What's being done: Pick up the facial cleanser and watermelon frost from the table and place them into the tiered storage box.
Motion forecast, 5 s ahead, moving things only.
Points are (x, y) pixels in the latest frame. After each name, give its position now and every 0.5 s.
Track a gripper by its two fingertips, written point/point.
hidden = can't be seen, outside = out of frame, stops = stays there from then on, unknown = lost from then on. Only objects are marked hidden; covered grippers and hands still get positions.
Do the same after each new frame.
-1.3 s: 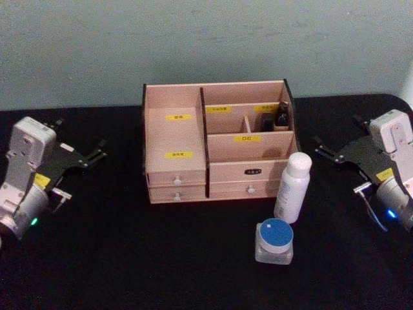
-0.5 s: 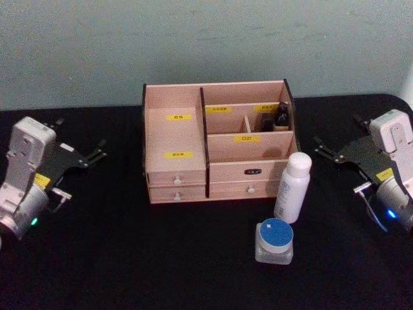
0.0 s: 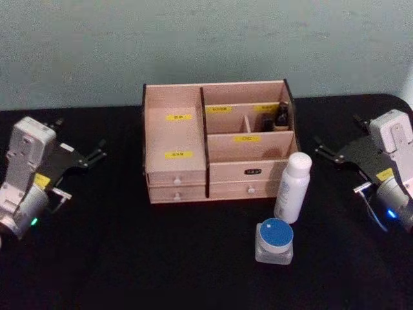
robot's right gripper: (318, 139)/(355, 118) (318, 139)/(355, 118) (318, 139)/(356, 118) (325, 152)/(363, 132) (326, 188)/(363, 168) (297, 200)/(332, 178) (283, 190)/(318, 170) (278, 187)/(313, 168) (276, 187)/(311, 168) (279, 184)/(307, 169) (283, 182)/(304, 171)

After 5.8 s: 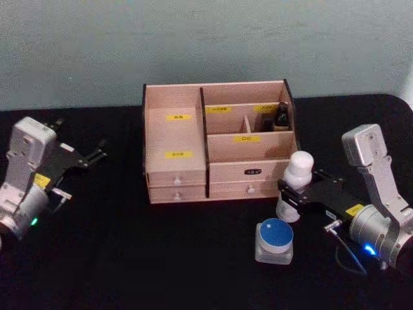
white spray bottle: (295, 187) (297, 172) (295, 152) (278, 118) (257, 98) (246, 93) (240, 96) (237, 104) (234, 112) stops
robot's right gripper: (283, 182)/(304, 171) (283, 175)/(305, 164) (284, 145)/(306, 132) (264, 114)/(286, 101) (242, 91)/(263, 79) (232, 87)/(253, 76) (225, 89)/(246, 78) (223, 102)/(242, 90) (222, 111)/(241, 100) (220, 111)/(243, 98) (217, 114)/(248, 96)

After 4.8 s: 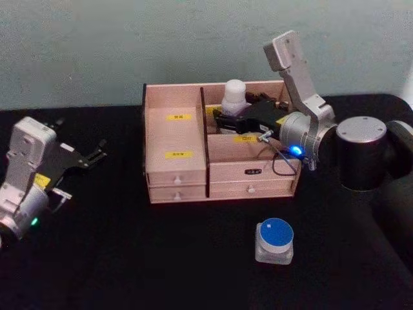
robot's right gripper: (217, 113)/(247, 96) (217, 111)/(249, 93) (230, 118)/(263, 98) (259, 166)/(290, 140) (272, 231)/(298, 198) (271, 243)/(296, 209) (267, 246)/(292, 213) (263, 248)/(287, 216) (262, 250)/(287, 218) (263, 251)/(288, 219) (265, 246)/(284, 222)

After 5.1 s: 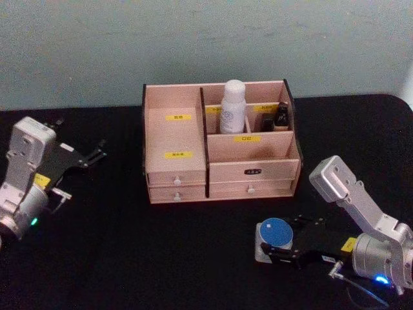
clear jar with blue lid: (274, 242) (274, 242) (269, 232) (251, 188) (217, 140) (186, 115) (176, 117) (176, 126) (176, 130) stops
robot's right gripper: (265, 246)/(284, 223) (265, 246)/(284, 223) (262, 241)/(281, 217) (243, 189)/(261, 164) (205, 139)/(225, 115) (174, 115)/(193, 93) (165, 120)/(183, 99) (167, 131)/(184, 111) (167, 134)/(184, 114) (164, 137)/(188, 111) (164, 137)/(188, 110)

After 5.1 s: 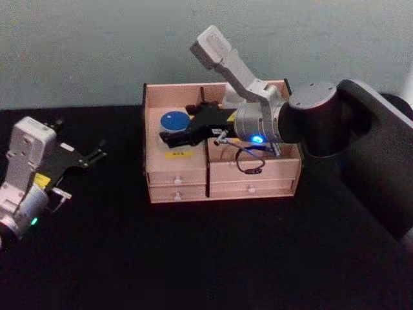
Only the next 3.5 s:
robot's right gripper: (163, 136)/(188, 109) (166, 95)/(194, 65) (247, 88)/(287, 65) (325, 137)/(370, 126) (328, 160)/(371, 151) stops

